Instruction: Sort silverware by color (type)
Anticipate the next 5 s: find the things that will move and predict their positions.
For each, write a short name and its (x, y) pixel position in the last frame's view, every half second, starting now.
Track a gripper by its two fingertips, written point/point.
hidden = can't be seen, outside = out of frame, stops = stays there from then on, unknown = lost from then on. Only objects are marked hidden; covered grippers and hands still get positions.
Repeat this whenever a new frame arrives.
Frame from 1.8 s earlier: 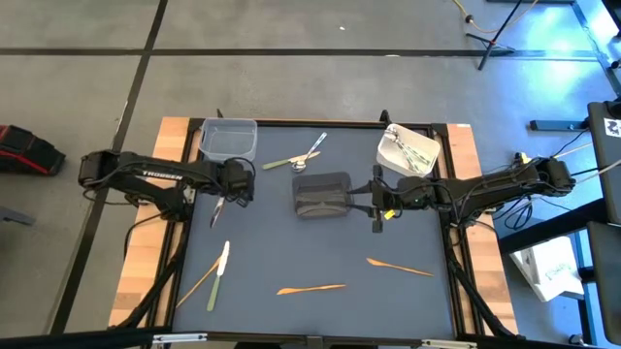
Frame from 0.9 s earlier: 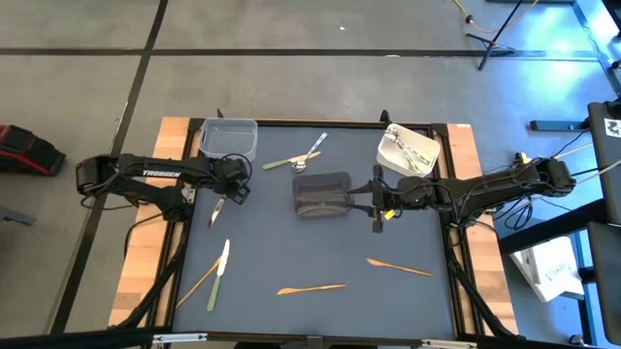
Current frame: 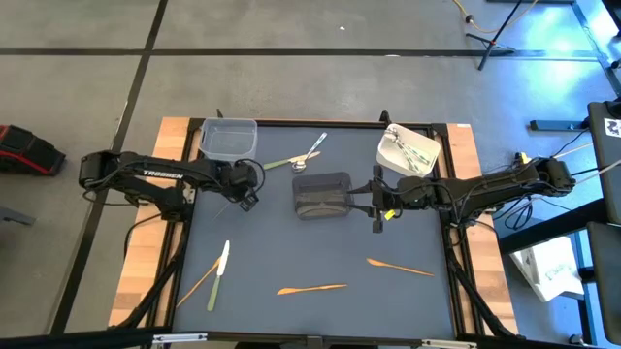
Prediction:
green-handled knife: (235, 197) (239, 199) (240, 203) (241, 205) (243, 205) (247, 208) (251, 211) stops
robot's left gripper: (244, 189)/(245, 190) (256, 186)/(257, 188) (255, 198)/(256, 200) (253, 196)/(256, 201) (254, 199)/(255, 201) (260, 202)/(261, 204) stops

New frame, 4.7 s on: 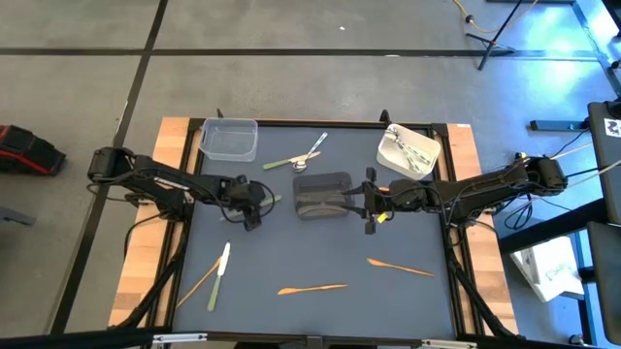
green-handled knife: (251, 209) (253, 209) (254, 208) (255, 207) (256, 207) (257, 204) (255, 199) (251, 182) (247, 166) (240, 142) (232, 138)
robot's left gripper: (259, 206)/(260, 208) (262, 201)/(262, 202) (261, 201)/(261, 202) (258, 204)/(259, 208) (253, 203)/(256, 210) (254, 198)/(255, 199) (254, 198)/(254, 198) (255, 197)/(255, 197) (251, 173)/(251, 173) (242, 141)/(242, 141) (238, 125)/(238, 125)

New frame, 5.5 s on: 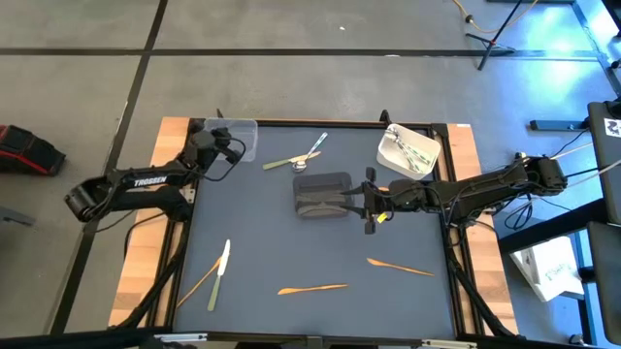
robot's left gripper: (227, 128)/(228, 128) (226, 127)/(230, 130) (262, 137)/(266, 144) (282, 156)/(285, 163) (288, 161)/(290, 168) (283, 161)/(285, 167) (283, 164)/(283, 166) (278, 162)/(279, 164) (277, 160)/(278, 163) (281, 171)/(282, 176) (282, 168)/(285, 174)

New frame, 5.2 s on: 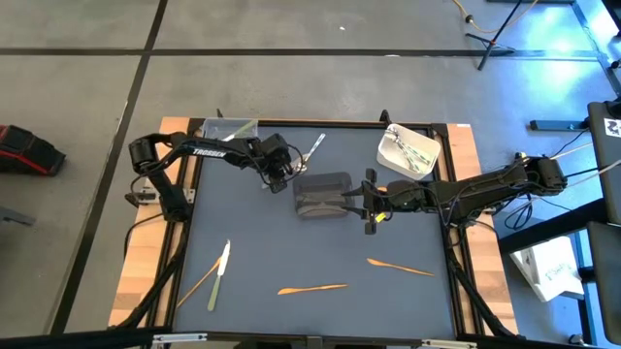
green-handled knife: (286, 170) (286, 170) (283, 169) (278, 169) (275, 165) (266, 162) stops
robot's left gripper: (282, 169)/(284, 175) (281, 172)/(283, 178) (281, 174)/(282, 176) (277, 171)/(278, 173) (276, 164)/(277, 166) (272, 155)/(273, 158) (273, 162)/(275, 168) (268, 156)/(271, 164) (267, 152)/(270, 159) (269, 154)/(269, 155) (270, 157)/(270, 157)

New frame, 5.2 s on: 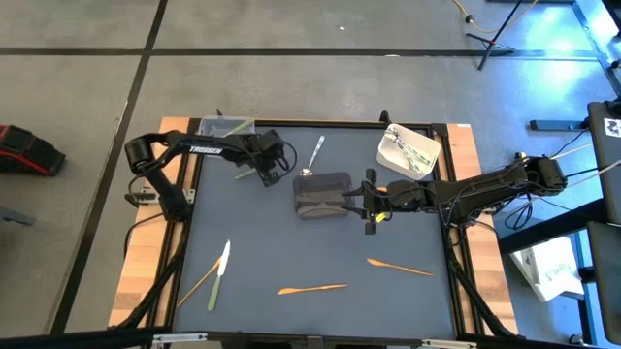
green-handled knife: (262, 165) (256, 155) (242, 141) (232, 135) stops
robot's left gripper: (273, 163)/(273, 163) (274, 159)/(274, 159) (262, 133)/(262, 134) (247, 125)/(247, 125) (233, 125)/(235, 127) (251, 129)/(256, 136) (275, 175)/(276, 184) (281, 225)/(281, 234) (246, 279)/(250, 286) (214, 293)/(220, 297) (213, 286)/(220, 289)
robot's right gripper: (342, 206)/(342, 196) (342, 206)/(342, 196) (342, 206)/(342, 196) (336, 206)/(337, 195) (336, 206)/(337, 196) (336, 206)/(336, 195) (336, 208)/(336, 197) (342, 239)/(342, 228) (356, 269)/(353, 258) stops

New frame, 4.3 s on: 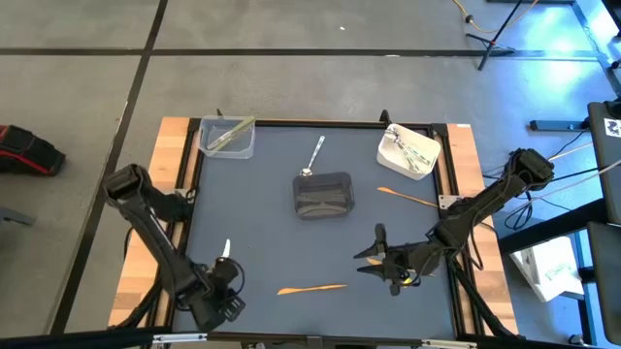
green-handled knife: (218, 276) (218, 276) (220, 276) (227, 271) (231, 269) (233, 267) (236, 263) (238, 263) (239, 261) (248, 252) (258, 223)
robot's left gripper: (228, 292)/(233, 297) (216, 289)/(223, 293) (214, 285)/(221, 289) (221, 282)/(223, 284) (226, 279)/(228, 280) (226, 275)/(227, 276) (226, 268)/(229, 272) (225, 268)/(228, 271) (229, 265)/(231, 267) (238, 257)/(240, 260) (248, 229)/(251, 232)

